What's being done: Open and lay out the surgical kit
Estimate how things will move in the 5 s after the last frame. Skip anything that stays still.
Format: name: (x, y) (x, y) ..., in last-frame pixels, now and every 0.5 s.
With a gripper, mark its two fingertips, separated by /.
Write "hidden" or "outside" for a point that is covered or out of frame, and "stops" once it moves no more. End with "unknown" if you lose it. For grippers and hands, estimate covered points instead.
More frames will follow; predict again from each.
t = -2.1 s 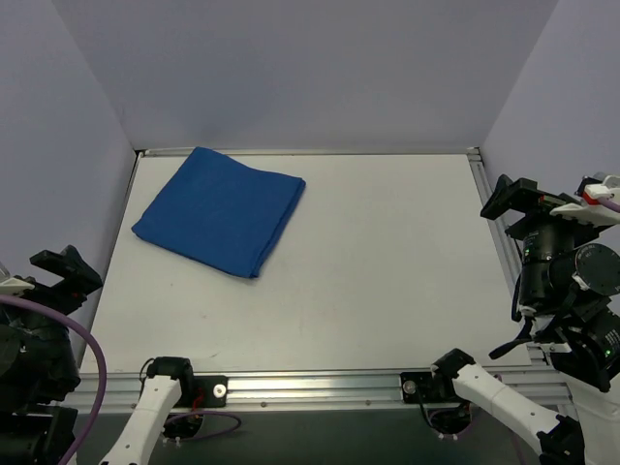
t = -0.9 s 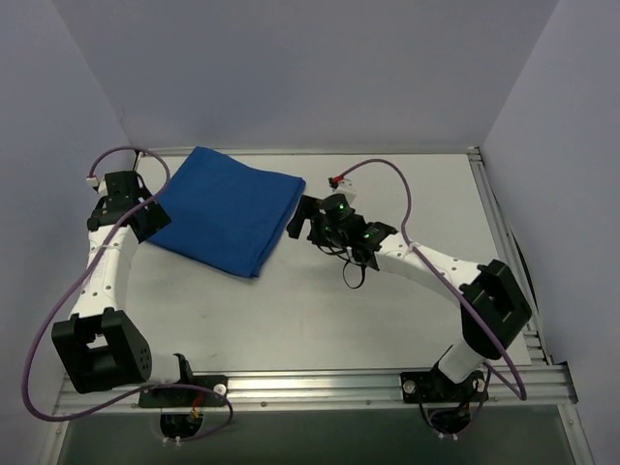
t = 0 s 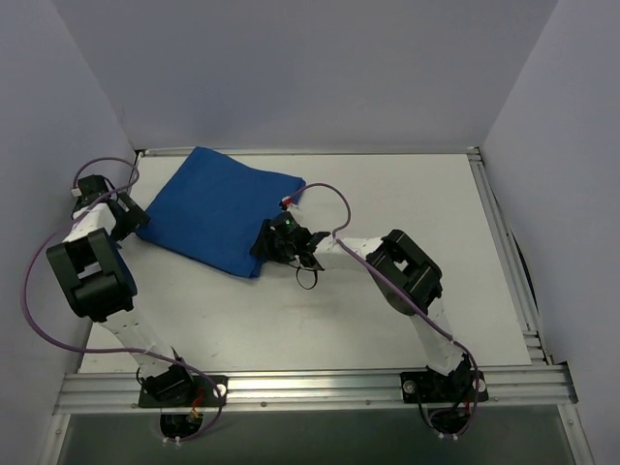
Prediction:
blue surgical cloth: (221, 211) (226, 212) (256, 217) (313, 228) (328, 235) stops
robot's left gripper: (121, 247)/(145, 226) (143, 239)/(149, 233) (186, 251)/(187, 250) (257, 273)/(257, 273) (272, 284)/(272, 284) (252, 295)/(269, 279) (271, 250)/(302, 239) (365, 254)/(397, 266) (386, 274)/(410, 297) (386, 273)/(401, 291) (395, 275)/(400, 281)
robot's right gripper: (253, 253)/(264, 256) (260, 252)/(260, 252) (310, 239)/(311, 239) (383, 249)/(384, 249) (395, 253)/(396, 254) (404, 250)/(416, 254) (418, 193)/(451, 206) (443, 179)/(480, 193) (439, 185)/(475, 197) stops

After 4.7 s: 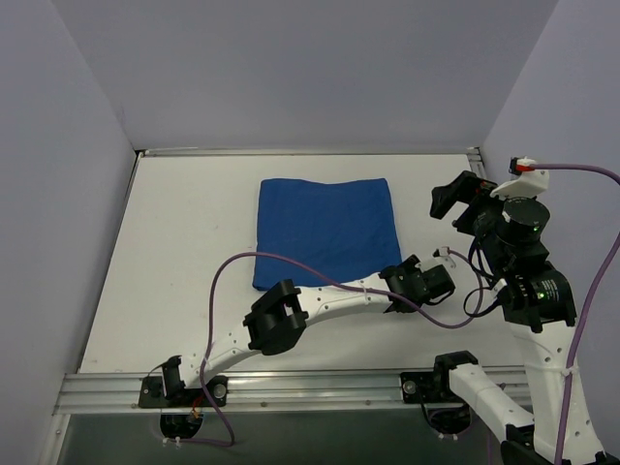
blue surgical cloth: (328, 235) (328, 235) (328, 235) (328, 235) (323, 231) (294, 231) (258, 237) (249, 239) (243, 240) stops
robot's left gripper: (392, 274)/(401, 285) (395, 274)/(399, 278) (391, 274)/(399, 283) (396, 276)/(396, 276) (332, 216)/(332, 216) (134, 235)/(134, 235) (95, 267)/(95, 267) (87, 277)/(88, 276) (81, 270)/(100, 255) (138, 256)/(167, 236) (148, 279)/(179, 260)
robot's right gripper: (437, 186)/(473, 197) (434, 189)/(470, 199) (434, 189)/(470, 199) (434, 190)/(470, 200) (439, 187)/(476, 197) (433, 192)/(469, 201) (413, 203)/(447, 208) (392, 216)/(425, 218) (352, 232)/(384, 229) (278, 267)/(304, 252) (251, 290)/(268, 277)

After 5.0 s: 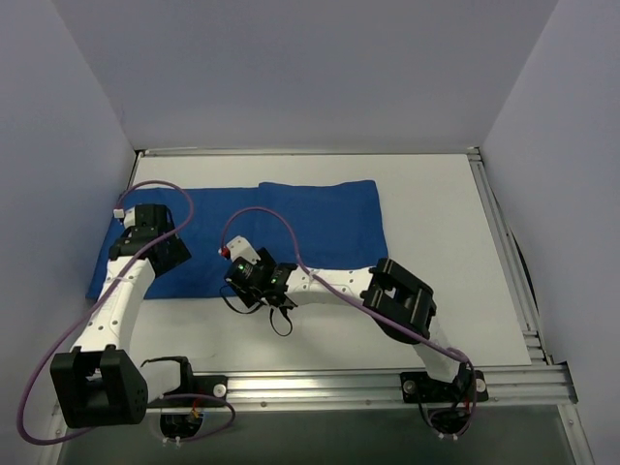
robot's left gripper: (148, 279)/(179, 260) (152, 280)/(183, 263) (156, 279)/(186, 262) (159, 282)/(189, 266) (160, 282)/(189, 266) (161, 282)/(191, 267) (162, 282)/(192, 267) (162, 282)/(192, 266) (165, 281)/(195, 266) stops
robot's right gripper: (251, 290)/(268, 277) (257, 288)/(268, 279) (257, 283)/(270, 274) (259, 279)/(271, 270) (261, 281)/(268, 274) (259, 284)/(263, 280) (260, 278)/(265, 274) (261, 275)/(266, 271) (261, 280)/(263, 278) (264, 277)/(264, 277) (348, 223)/(348, 223)

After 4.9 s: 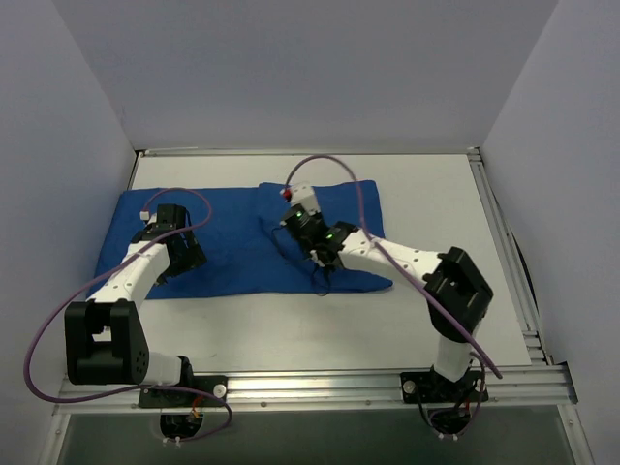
blue surgical cloth: (244, 240) (279, 241) (308, 241) (310, 241) (310, 240) (310, 243) stops
robot's left gripper: (167, 282)/(197, 267) (166, 279)/(196, 265) (167, 279)/(197, 264) (167, 279)/(196, 264) (164, 274)/(189, 256) (155, 286)/(174, 261) (142, 309)/(158, 280) (162, 238)/(184, 212) (191, 222)/(213, 202) (194, 215)/(217, 196) (211, 210)/(234, 194)
robot's right gripper: (311, 234)/(311, 234) (487, 250)/(487, 250) (528, 269)/(528, 269) (485, 235)/(501, 250) (445, 245)/(463, 258) (452, 255)/(466, 270) (475, 280)/(487, 298) (438, 215)/(455, 228) (387, 193)/(404, 200) (365, 193)/(379, 196) (361, 195)/(374, 198)

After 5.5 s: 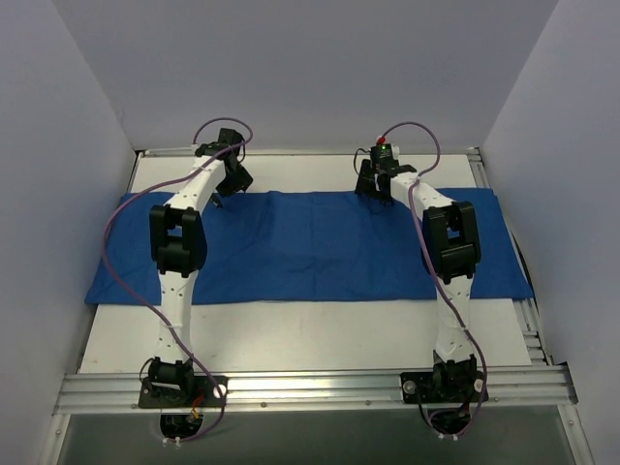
robot's left gripper: (222, 206)/(244, 190) (234, 208)/(257, 193) (226, 206)/(248, 192) (221, 207)/(242, 192) (216, 205)/(238, 190) (216, 203)/(231, 193) (216, 206)/(228, 197) (212, 210)/(226, 201) (209, 217)/(224, 206) (208, 224)/(224, 212) (206, 224)/(221, 211)
robot's right gripper: (360, 193)/(372, 196) (360, 198)/(373, 201) (362, 205)/(375, 207) stops

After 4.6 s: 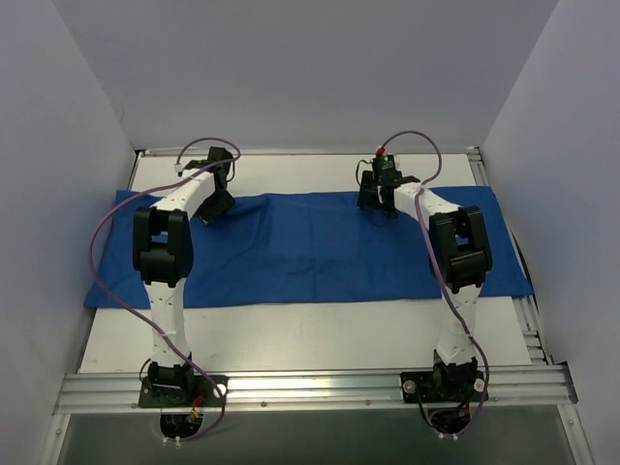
robot's left gripper: (208, 225)/(223, 213) (205, 224)/(220, 211) (207, 225)/(219, 214) (207, 224)/(217, 214) (210, 217)/(213, 214) (211, 214)/(212, 214) (207, 208)/(208, 207) stops
robot's right gripper: (362, 205)/(375, 207) (362, 206)/(375, 208) (364, 202)/(377, 205) (365, 194)/(378, 197) (368, 191)/(381, 196) (369, 183)/(382, 189) (368, 193)/(382, 198) (392, 189)/(405, 196) (399, 189)/(412, 198) (403, 193)/(409, 197) (407, 196)/(408, 196)

